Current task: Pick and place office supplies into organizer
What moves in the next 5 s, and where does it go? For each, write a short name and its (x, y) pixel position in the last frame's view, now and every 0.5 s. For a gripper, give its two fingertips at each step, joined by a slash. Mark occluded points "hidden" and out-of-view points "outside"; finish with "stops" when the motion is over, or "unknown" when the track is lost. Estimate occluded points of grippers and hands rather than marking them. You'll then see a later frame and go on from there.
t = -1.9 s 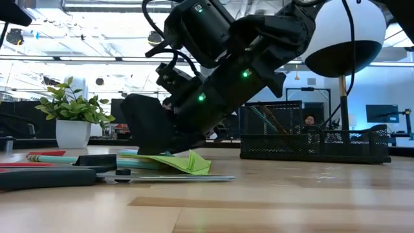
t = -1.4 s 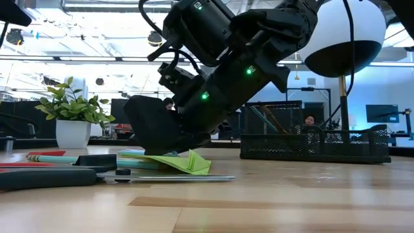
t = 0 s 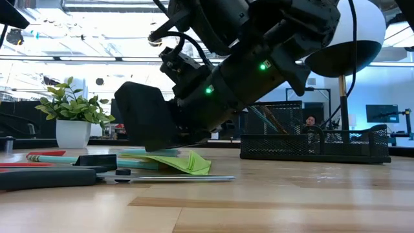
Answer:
mint green pen: (150, 153) (150, 154) (157, 155) (163, 155) (169, 155) (169, 155) (175, 145) (219, 117) (315, 160) (352, 166) (359, 168)
light purple pen: (153, 151) (153, 153) (158, 153) (162, 153) (163, 153) stops
lime green sticky notes: (173, 163) (173, 163) (175, 164) (177, 164) (180, 163) stops
robot's left gripper: (27, 24)/(14, 15) (27, 24)/(14, 15) (27, 24)/(14, 14) (25, 26)/(12, 16) (25, 26)/(11, 16) (24, 26)/(11, 16) (24, 26)/(11, 16) (25, 26)/(11, 16) (24, 26)/(11, 16) (23, 25)/(9, 14) (19, 19)/(3, 7)
robot's right gripper: (145, 142)/(149, 142) (144, 145)/(144, 145) (137, 155)/(154, 153) (157, 162)/(176, 157) (167, 169)/(183, 167) (176, 170)/(180, 170) (165, 156)/(169, 156) (177, 76)/(178, 76) outside (217, 68)/(222, 70) (299, 6)/(302, 15)

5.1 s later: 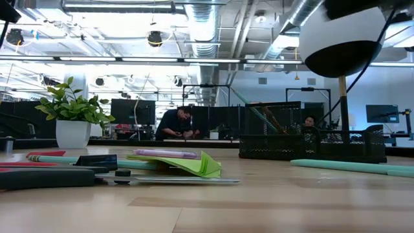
mint green pen: (359, 168) (359, 168) (356, 167) (350, 168) (345, 167) (345, 166) (294, 71) (283, 48) (299, 72) (294, 102) (276, 123)
robot's left gripper: (18, 17)/(2, 4) (31, 7)/outside (31, 6)/outside (26, 6)/outside (24, 1)/outside (24, 1)/outside (24, 2)/outside (19, 5)/outside (17, 6)/outside (13, 8)/outside (14, 8)/outside
robot's right gripper: (326, 0)/(328, 8) (390, 22)/(379, 40) (381, 171)/(374, 165) (401, 193)/(394, 186) (372, 185)/(371, 182) (365, 164)/(365, 163) (284, 45)/(285, 46) (294, 52)/(295, 53) (305, 65)/(305, 65) (304, 82)/(304, 79) (292, 68)/(295, 65)

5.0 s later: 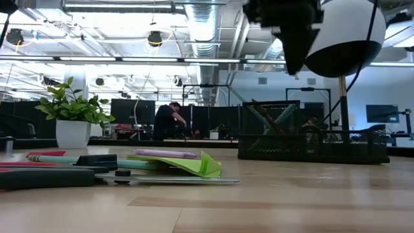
robot's left gripper: (14, 8)/outside (12, 8)/outside (2, 4)/outside (2, 3)/outside outside stops
robot's right gripper: (292, 68)/(295, 65) outside (267, 25)/(274, 27) outside (253, 83)/(259, 87) (202, 85)/(206, 90) (165, 117)/(171, 120) (162, 127)/(176, 130) (172, 126)/(187, 126) (174, 131)/(190, 132) (169, 156)/(186, 150)

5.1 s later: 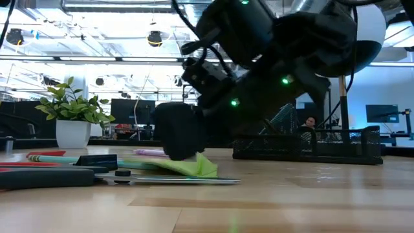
light purple pen: (166, 153) (164, 153) (164, 153) (164, 153) (163, 153) (162, 153) (165, 153) (167, 151) (197, 91) (257, 53) (309, 72)
black mesh desk organizer: (304, 139) (304, 139) (300, 139) (296, 139) stops
robot's right gripper: (162, 149)/(179, 144) (162, 125)/(179, 124) (190, 156)/(207, 154) (181, 152)/(195, 150) (175, 153)/(188, 150) (154, 168)/(169, 166) (158, 169)/(163, 169) (149, 160)/(151, 160) (172, 101)/(175, 101) (234, 23)/(236, 23) (298, 76)/(299, 76)

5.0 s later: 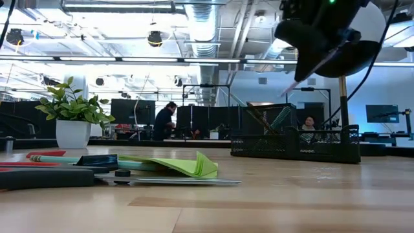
light purple pen: (309, 72) (299, 86) (293, 99) (287, 111) (282, 121) stops
lime green sticky notes: (179, 165) (179, 165) (179, 165) (179, 165) (179, 165) (179, 165) (179, 165) (179, 165) (179, 165) (182, 165) (203, 164)
teal pencil with striped end: (96, 162) (96, 162) (96, 162) (96, 162) (96, 162) (96, 162) (96, 162) (96, 162) (99, 162) (120, 161) (131, 157)
robot's left gripper: outside outside outside outside outside outside (33, 48)/(24, 42) (39, 91)/(29, 89) (59, 144)/(50, 150) (86, 153)/(83, 160) (108, 155)/(108, 160)
robot's right gripper: (298, 76)/(299, 76) (290, 90)/(291, 90) (276, 98)/(279, 99) (263, 85)/(270, 88) outside (158, 8)/(172, 24) (131, 73)/(146, 83) (127, 103)/(141, 110) (119, 95)/(134, 103) (121, 97)/(136, 104) (128, 117)/(143, 121)

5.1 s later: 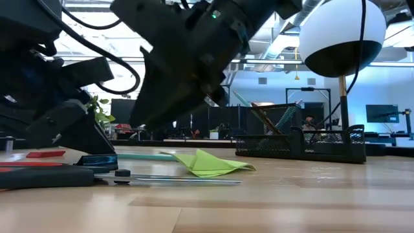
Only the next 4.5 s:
lime green sticky notes: (208, 164) (208, 164) (208, 164) (208, 164) (208, 164) (209, 164) (207, 164) (190, 163) (174, 162) (169, 160)
robot's left gripper: (110, 154)/(111, 160) (112, 155)/(113, 160) (111, 155)/(113, 160) (110, 157)/(112, 161) (117, 146)/(117, 149) (117, 70)/(116, 65) (92, 20)/(86, 9) (89, 17)/(82, 5) (88, 17)/(81, 6) (85, 18)/(78, 6)
robot's right gripper: (130, 118)/(143, 123) (161, 130)/(171, 129) (170, 153)/(179, 151) (186, 175)/(194, 172) (188, 175)/(196, 172) (187, 174)/(195, 172) (186, 169)/(193, 166) (177, 170)/(183, 168) (147, 167)/(153, 166) (152, 168)/(157, 167)

